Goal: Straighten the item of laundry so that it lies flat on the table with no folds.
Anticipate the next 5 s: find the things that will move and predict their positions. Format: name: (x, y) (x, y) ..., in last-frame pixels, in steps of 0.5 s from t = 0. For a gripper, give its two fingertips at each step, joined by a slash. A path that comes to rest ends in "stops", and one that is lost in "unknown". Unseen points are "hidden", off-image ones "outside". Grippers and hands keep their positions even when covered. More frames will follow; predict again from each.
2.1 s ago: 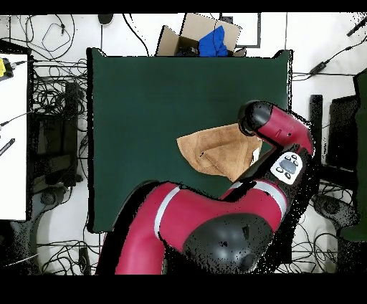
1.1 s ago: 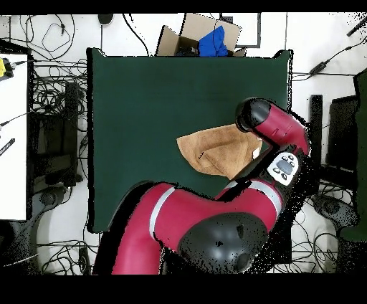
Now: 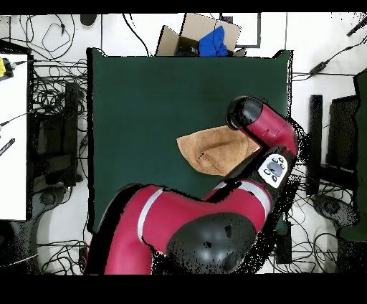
gripper: (249, 113)/(254, 122) (251, 122)/(257, 130) (250, 124)/(256, 133) (252, 125)/(258, 133) (255, 117)/(261, 126) (255, 115)/(261, 124) (253, 113)/(259, 122) (254, 114)/(260, 123) (256, 116)/(263, 124) (255, 120)/(261, 128) (254, 121)/(261, 129)

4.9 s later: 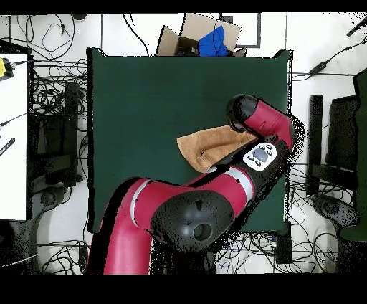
tan towel: (222, 149) (222, 149) (222, 149) (222, 149) (222, 149) (222, 149) (224, 146) (227, 142) (231, 138) (231, 135) (231, 134)
gripper: (255, 120)/(261, 129) (252, 122)/(258, 130) (252, 123)/(259, 130) (255, 124)/(259, 129) (258, 125)/(258, 125) (257, 126)/(257, 126) (260, 122)/(260, 122) (268, 114)/(268, 114) (272, 106)/(272, 106) (273, 101)/(273, 101) (273, 97)/(273, 97)

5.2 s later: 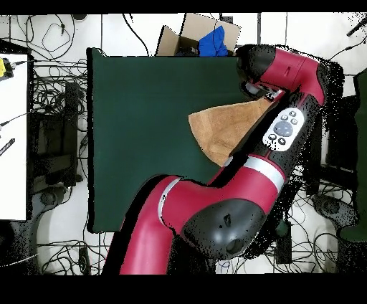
tan towel: (231, 134) (231, 132) (230, 131) (227, 128) (224, 127) (222, 127) (224, 126) (227, 123) (229, 120) (231, 114) (231, 112)
gripper: (272, 94)/(272, 94) (270, 92)/(270, 92) (264, 87)/(264, 87) (249, 81)/(249, 81) (238, 79)/(238, 79) (232, 81)/(232, 81) (238, 77)/(238, 77) (250, 70)/(250, 70) (251, 71)/(251, 71) (247, 67)/(255, 75) (246, 71)/(254, 78)

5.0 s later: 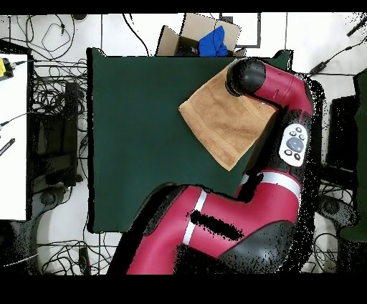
gripper: (246, 70)/(254, 78) (241, 81)/(250, 89) (237, 93)/(245, 101) (238, 103)/(246, 111) (230, 113)/(238, 120) (226, 121)/(234, 128) (223, 122)/(231, 128) (223, 119)/(231, 126) (216, 123)/(224, 131) (210, 137)/(217, 144) (213, 128)/(222, 134)

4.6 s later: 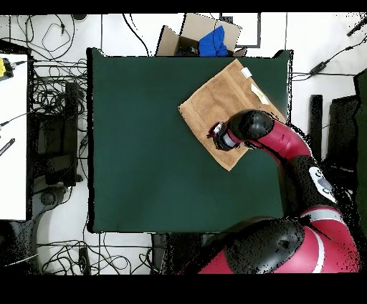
gripper: (209, 138)/(217, 145) (213, 125)/(222, 130) (210, 113)/(220, 118) (218, 117)/(228, 123) (228, 118)/(236, 125) (230, 119)/(238, 125) (234, 131)/(242, 139) (232, 134)/(239, 142) (226, 132)/(233, 139) (222, 128)/(229, 136) (216, 121)/(224, 129)

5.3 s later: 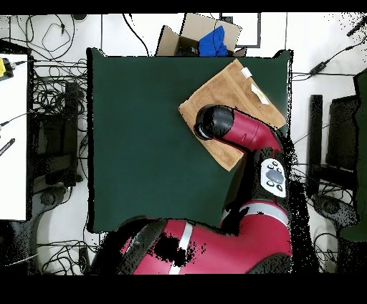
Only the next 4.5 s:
gripper: (211, 116)/(219, 124) (206, 108)/(214, 116) (204, 102)/(212, 109) (198, 96)/(206, 104) (193, 95)/(200, 103) (193, 97)/(200, 105) (191, 99)/(198, 107) (189, 99)/(196, 107) (183, 96)/(190, 105) (174, 93)/(181, 102)

